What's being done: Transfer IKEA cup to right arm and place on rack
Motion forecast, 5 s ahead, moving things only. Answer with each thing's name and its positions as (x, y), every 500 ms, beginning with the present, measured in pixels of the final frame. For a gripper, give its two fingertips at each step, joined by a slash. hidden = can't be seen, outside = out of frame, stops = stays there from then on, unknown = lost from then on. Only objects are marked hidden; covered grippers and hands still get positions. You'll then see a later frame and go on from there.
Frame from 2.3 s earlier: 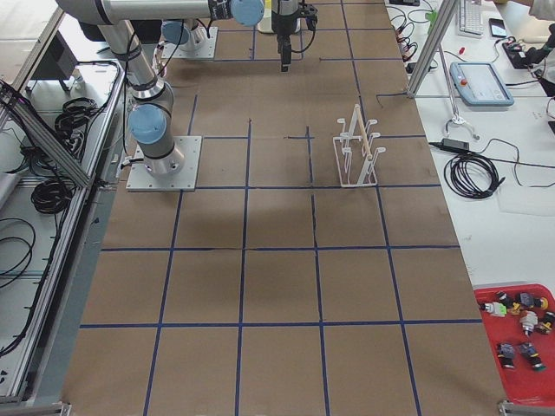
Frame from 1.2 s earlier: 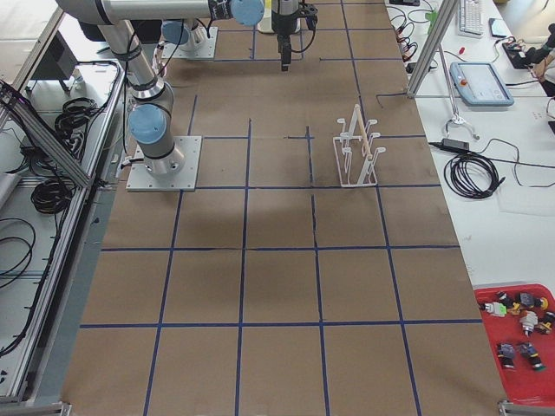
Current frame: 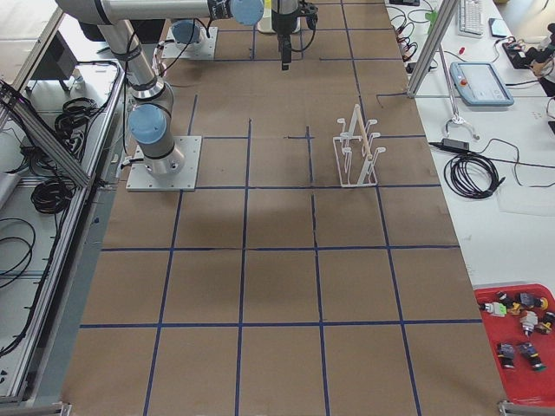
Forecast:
robot's left gripper: outside outside outside/(293, 8) (291, 13)/(292, 22) (289, 18)/(290, 28) (289, 19)/(290, 29) (289, 19)/(290, 28) (290, 21)/(290, 27) (291, 21)/(291, 21) (295, 7)/(295, 7) outside
robot's right gripper: (282, 53)/(285, 70) (282, 53)/(285, 70) (282, 53)/(285, 70) (282, 53)/(285, 70) (282, 53)/(285, 70) (282, 53)/(285, 70) (283, 53)/(285, 70) (284, 51)/(286, 68) (291, 43)/(293, 62) (306, 32)/(303, 55) (314, 29)/(306, 54)

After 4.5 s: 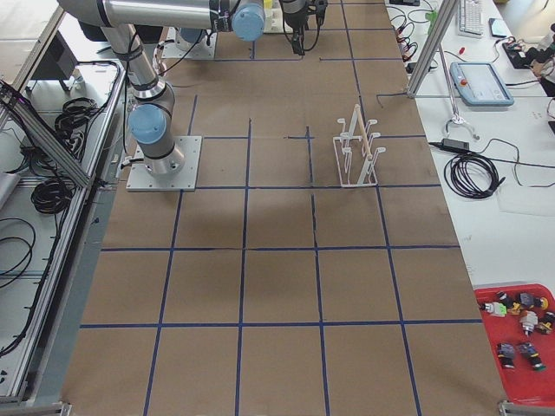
light blue cup: hidden hidden hidden hidden (349, 1) (343, 16) (337, 31) (334, 34) (331, 36) stops
robot's left gripper: (294, 9)/(294, 9) outside outside outside outside/(345, 0) (339, 19)/(338, 19) (330, 34)/(330, 34) (325, 39)/(325, 39) stops
robot's right gripper: (305, 33)/(302, 55) (314, 30)/(306, 54) (317, 20)/(305, 45) (321, 20)/(309, 45) (318, 17)/(308, 42) (317, 20)/(304, 44) (324, 22)/(313, 46) (328, 32)/(318, 55) (335, 38)/(324, 60) stops

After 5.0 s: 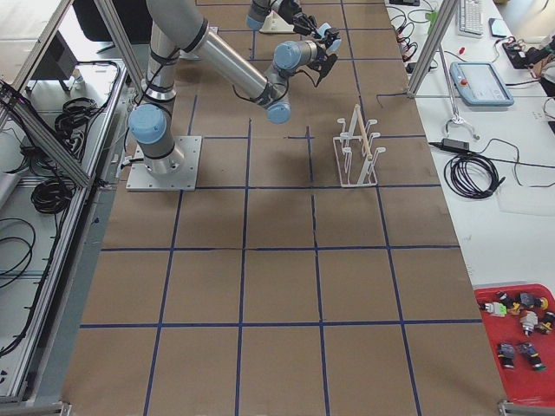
light blue cup: (330, 37) (330, 37) (330, 37) (330, 37) (330, 37) (331, 37) (334, 35) (337, 34) (347, 39) (362, 52) (378, 64)
robot's left gripper: (322, 39)/(322, 39) (322, 40)/(322, 40) (322, 40)/(322, 40) (322, 40)/(322, 40) (322, 40)/(322, 40) (323, 39)/(321, 40) (324, 36)/(320, 39) (326, 27)/(316, 33) (321, 12)/(315, 17) (318, 7)/(314, 11) (310, 3)/(311, 8)
robot's right gripper: (338, 39)/(326, 59) (340, 36)/(328, 56) (341, 35)/(329, 55) (340, 34)/(327, 54) (340, 35)/(328, 53) (339, 36)/(330, 50) (339, 36)/(330, 49) (341, 34)/(333, 48) (359, 31)/(350, 46) (376, 39)/(370, 57) (386, 55)/(387, 74)

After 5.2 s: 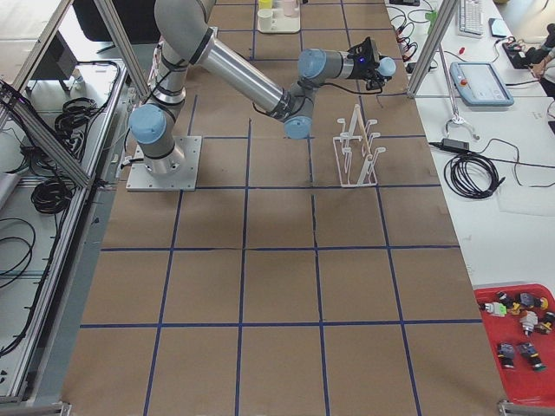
light blue cup: (383, 68) (385, 84) (387, 96) (386, 104) (383, 109) (380, 114) (378, 120) (375, 126) (373, 131) stops
robot's left gripper: outside/(307, 5) outside outside outside outside/(270, 0) outside/(263, 3) (265, 4)/(266, 12) (267, 14)/(267, 23) (266, 18)/(266, 27) (266, 20)/(265, 25) (267, 18)/(267, 18)
robot's right gripper: (387, 60)/(390, 78) (388, 75)/(395, 88) (391, 85)/(399, 98) (392, 94)/(399, 107) (390, 99)/(397, 112) (385, 103)/(391, 116) (382, 105)/(388, 118) (379, 101)/(388, 119) (381, 99)/(390, 117) (383, 81)/(394, 99) (377, 55)/(389, 73)

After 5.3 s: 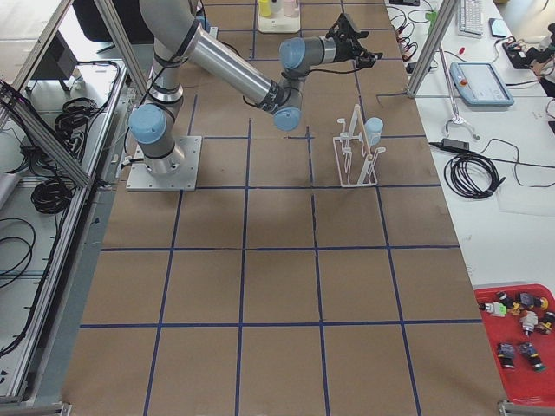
white cup: hidden hidden hidden hidden hidden (343, 9) (338, 19) (333, 29) (331, 35) stops
robot's left gripper: (274, 5)/(274, 5) outside outside outside outside (339, 14)/(338, 14) (335, 27)/(334, 27) (326, 34)/(326, 35) stops
robot's right gripper: (369, 37)/(382, 56) (356, 24)/(367, 46) (355, 25)/(357, 51) (353, 29)/(348, 55) (344, 35)/(337, 59) (337, 36)/(328, 59) (339, 40)/(328, 61) (344, 44)/(332, 65) (345, 42)/(332, 62) (343, 42)/(330, 61) (340, 41)/(327, 60)

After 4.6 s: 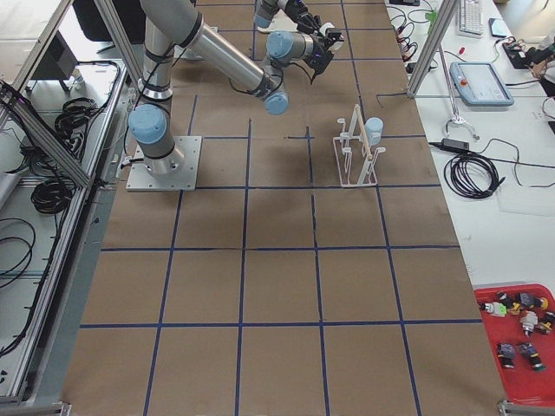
robot's right gripper: (342, 42)/(329, 61) (340, 41)/(326, 60) (338, 37)/(325, 56) (338, 34)/(326, 54) (342, 34)/(329, 53) (342, 33)/(330, 53) (341, 33)/(329, 53) (342, 32)/(330, 51) (342, 32)/(331, 50) stops

